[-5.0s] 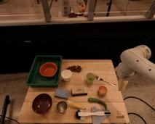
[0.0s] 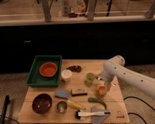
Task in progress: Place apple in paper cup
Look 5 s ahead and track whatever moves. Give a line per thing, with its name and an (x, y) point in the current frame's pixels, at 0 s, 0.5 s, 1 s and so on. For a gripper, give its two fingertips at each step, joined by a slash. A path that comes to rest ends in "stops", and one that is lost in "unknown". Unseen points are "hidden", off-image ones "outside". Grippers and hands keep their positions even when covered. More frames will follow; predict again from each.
red-yellow apple: (102, 91) (102, 91) (102, 91) (102, 91) (102, 91) (101, 91) (100, 91) (98, 90) (97, 88) (95, 86) (93, 84)
robot's right gripper: (107, 91)/(98, 77) (107, 91)/(99, 77) (108, 94)/(99, 80) (108, 97)/(99, 82) (107, 98)/(99, 84) (103, 95)/(100, 89) (100, 92)/(99, 91) (99, 91)/(98, 91) (98, 91)/(97, 90) (97, 90)/(97, 90) (92, 85)/(91, 84)

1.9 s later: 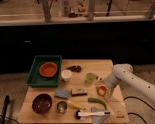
red-yellow apple: (102, 91) (101, 91) (100, 91) (99, 90) (97, 88) (95, 86) (93, 84) (91, 83) (89, 82) (87, 81) (85, 79)
robot's right gripper: (108, 98)/(99, 84) (104, 96)/(99, 88) (100, 92)/(100, 91) (99, 91)/(98, 91) (98, 91)/(97, 90) (98, 91)/(97, 90) (93, 86)/(92, 85) (88, 82)/(87, 82) (86, 80)/(85, 79) (83, 76)/(82, 76) (80, 74)/(79, 73)

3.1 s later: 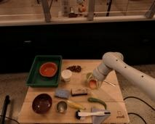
red-yellow apple: (93, 84) (91, 83) (89, 82) (86, 80) (84, 79) (82, 78) (80, 77) (78, 76) (75, 74) (73, 73) (71, 72)
robot's right gripper: (92, 85)/(91, 84) (87, 81)/(86, 81) (84, 78)/(83, 77) (82, 76)/(81, 75) (80, 74)/(79, 73) (78, 74)/(77, 73) (75, 74)/(74, 73) (72, 74)/(71, 73) (70, 74)/(69, 74) (69, 74)/(68, 74) (68, 74)/(67, 74)

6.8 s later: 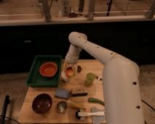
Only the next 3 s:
red-yellow apple: (70, 73) (70, 72) (69, 70) (68, 70) (67, 69) (68, 69) (66, 68)
robot's right gripper: (68, 75)/(67, 74) (67, 74)/(66, 73) (67, 72)/(66, 72) (66, 72)/(65, 72) (65, 71)/(64, 71) (69, 73)/(61, 70) (73, 74)/(58, 67)

